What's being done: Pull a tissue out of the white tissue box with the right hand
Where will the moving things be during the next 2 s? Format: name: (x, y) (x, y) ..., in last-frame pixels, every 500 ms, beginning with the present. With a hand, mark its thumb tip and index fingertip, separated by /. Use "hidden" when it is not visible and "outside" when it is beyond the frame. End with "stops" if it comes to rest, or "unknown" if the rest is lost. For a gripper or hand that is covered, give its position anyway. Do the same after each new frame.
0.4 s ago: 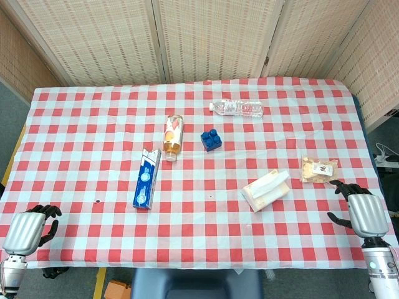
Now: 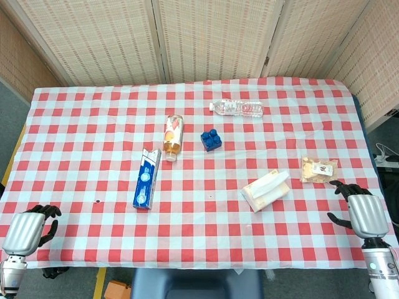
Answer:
right robot hand: (328, 213)/(330, 182) (323, 208)/(324, 178) (286, 191)/(282, 162) (274, 182)/(272, 173) (283, 174)/(282, 168)

